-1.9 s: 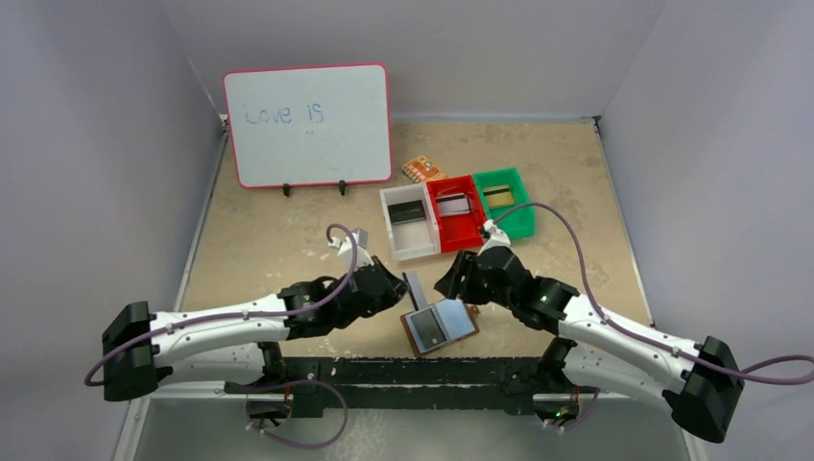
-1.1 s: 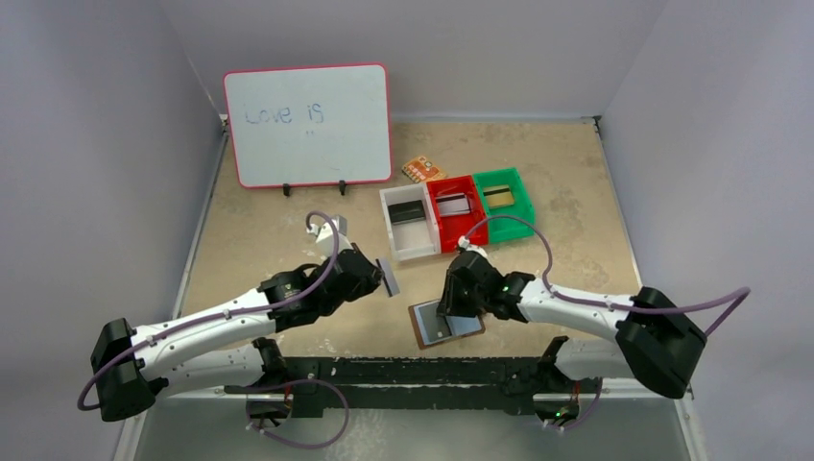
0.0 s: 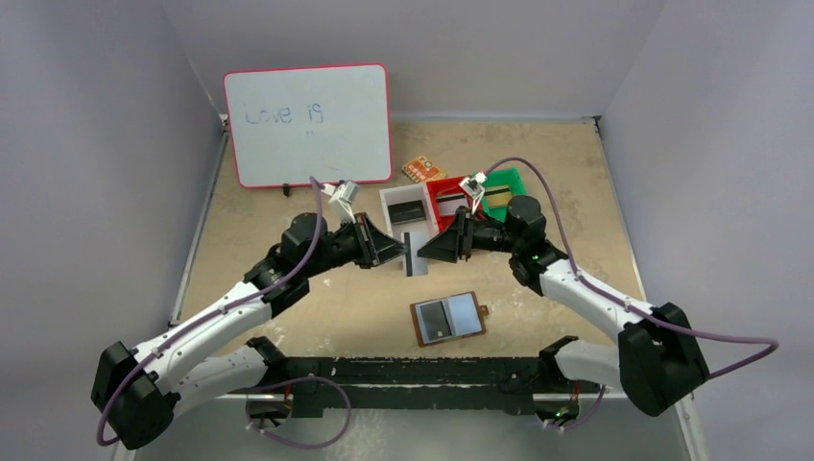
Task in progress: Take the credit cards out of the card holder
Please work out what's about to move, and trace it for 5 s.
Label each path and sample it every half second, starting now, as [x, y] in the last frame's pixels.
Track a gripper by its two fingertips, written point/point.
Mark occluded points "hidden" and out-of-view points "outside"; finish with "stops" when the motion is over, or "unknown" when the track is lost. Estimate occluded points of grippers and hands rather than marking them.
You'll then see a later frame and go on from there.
silver card with black stripe: [416, 253] [418, 253] [420, 253] [425, 243] [441, 221] [451, 207] hidden hidden hidden hidden hidden
robot's left gripper: [408, 247]/[408, 247] [409, 247]/[409, 247] [410, 247]/[410, 247] [382, 243]/[398, 238] [358, 253]/[377, 244] [355, 260]/[375, 250] [353, 261]/[374, 252] [351, 264]/[371, 255] [351, 264]/[371, 256] [353, 266]/[374, 258] [357, 266]/[377, 258]
robot's right gripper: [419, 252]/[421, 248] [421, 253]/[421, 252] [424, 253]/[424, 253] [432, 229]/[432, 229] [468, 183]/[468, 183] [459, 184]/[459, 184] [449, 192]/[449, 192] [450, 194]/[450, 193] [444, 199]/[447, 186] [441, 204]/[446, 185] [438, 198]/[446, 176]

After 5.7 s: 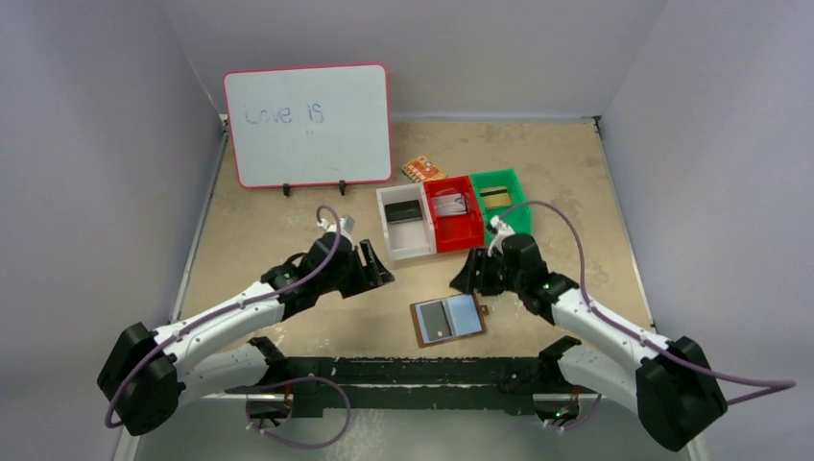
robot's left gripper: [375, 285]/[393, 278] [393, 299]/[409, 295] [411, 314]/[423, 312] [420, 317]/[427, 316] [423, 321]/[428, 321] [423, 319]/[425, 319] [425, 315]/[425, 315] [426, 312]/[426, 312] [426, 311]/[426, 311] [419, 311]/[423, 311] [438, 318]/[438, 318]
robot's right gripper: [450, 282]/[466, 282] [444, 304]/[453, 305] [442, 321]/[450, 321] [441, 323]/[445, 324] [441, 322]/[446, 324] [444, 324]/[444, 324] [449, 322]/[449, 322] stops

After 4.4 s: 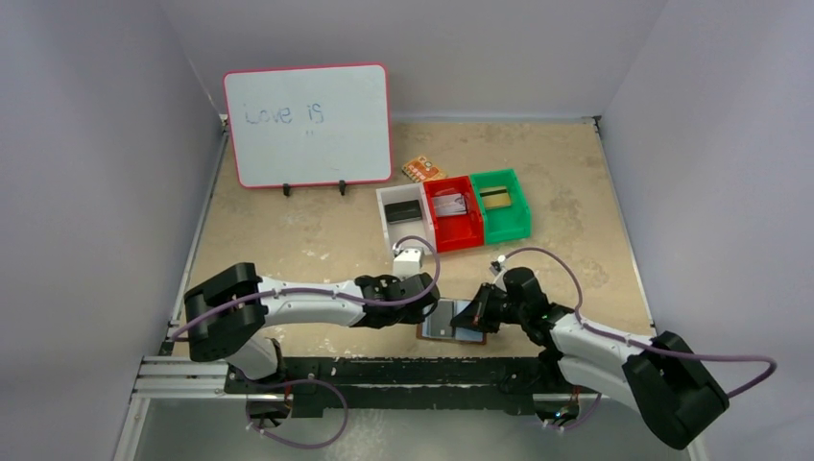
brown card holder: [452, 321] [452, 320] [454, 320] [456, 320] [457, 320] [458, 320] [457, 319] [440, 306] [427, 294] stops
black card: [443, 318] [443, 317] [446, 316] [446, 316] hidden hidden hidden hidden [419, 294] stops
robot's left gripper: [416, 311]/[420, 311] [437, 318]/[438, 318] [439, 317]/[439, 317] [435, 315]/[435, 315] [432, 314]/[432, 314] [433, 313]/[433, 313] [432, 313]/[432, 313] [407, 310]/[407, 310] [387, 302]/[387, 302] [412, 292]/[412, 292] [411, 298]/[411, 298]
robot's right gripper: [452, 322]/[452, 322] [451, 321]/[451, 321] [455, 320]/[455, 320] [456, 320]/[456, 320] [456, 320]/[456, 320] [460, 321]/[460, 321] [462, 323]/[462, 323] [438, 307]/[438, 307] [429, 297]/[429, 297] stops

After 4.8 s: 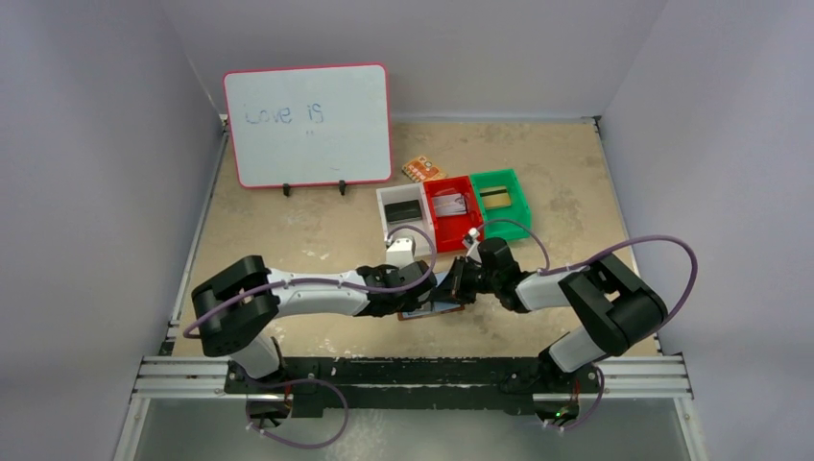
black card: [422, 294] [424, 293] [424, 293] [424, 293] [425, 292] [426, 292] [431, 291] [436, 290] [437, 289] [443, 284] [459, 251]
robot's right gripper: [430, 297]/[431, 297] [433, 293]/[433, 293] [434, 297]/[434, 297] [432, 296]/[432, 296] [429, 294]/[431, 295] [432, 293]/[432, 293] [439, 293]/[439, 293] [447, 291]/[447, 291] [440, 286]/[442, 287] [443, 286]/[443, 286] [469, 244]/[469, 244]

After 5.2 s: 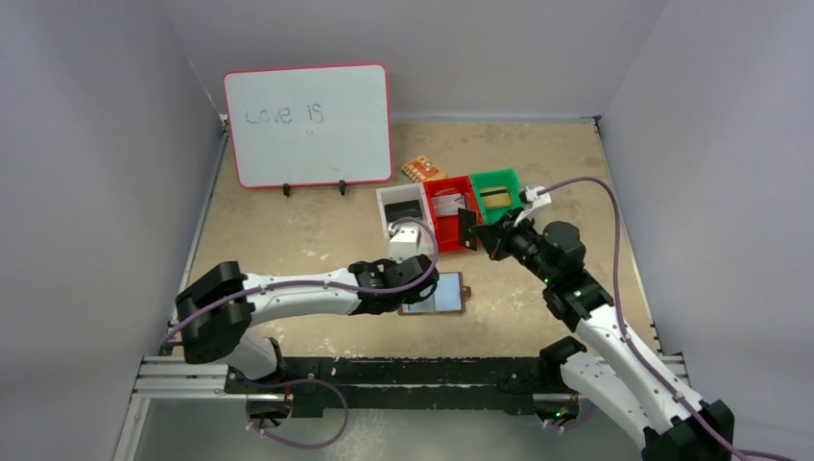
black card: [467, 228] [427, 214] hidden hidden hidden hidden hidden [404, 211] stops
robot's left gripper: [414, 286]/[414, 286] [341, 268]/[357, 263] [320, 270]/[339, 261] [309, 270]/[330, 259] stops
robot's right gripper: [472, 227]/[472, 227] [424, 209]/[424, 209] [409, 207]/[409, 207] [406, 208]/[406, 208] [402, 207]/[402, 206] [400, 215]/[399, 203] [403, 211]/[405, 198] [397, 199]/[397, 199] [399, 231]/[399, 231] [402, 228]/[402, 228] [404, 219]/[404, 219]

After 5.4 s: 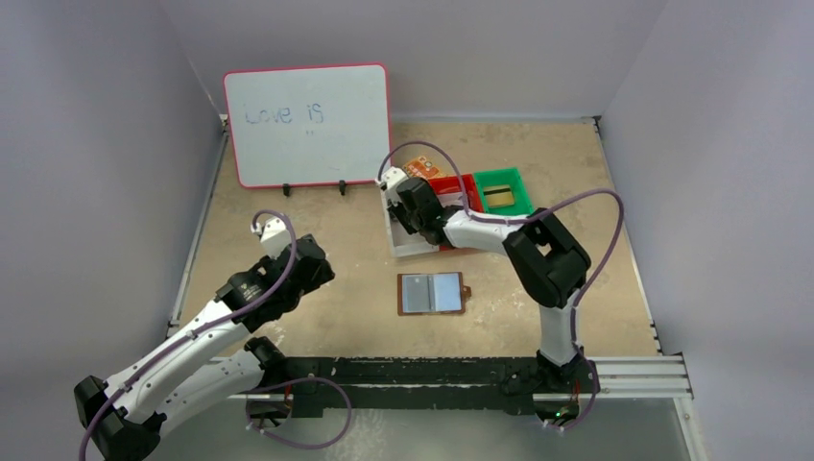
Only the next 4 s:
brown card holder: [431, 293] [431, 293] [431, 293] [429, 293] [419, 292] [416, 291] stops
robot's left gripper: [306, 275]/[327, 264] [310, 274]/[331, 262] [315, 273]/[336, 262] [318, 273]/[338, 263] [328, 275]/[348, 265] [360, 278]/[377, 271] [391, 289]/[407, 283] [390, 282]/[406, 276] [405, 283]/[418, 278]
robot's right gripper: [406, 214]/[407, 213] [406, 217]/[436, 209] [415, 286]/[442, 284] [412, 295]/[433, 293] [420, 291]/[420, 291] stops

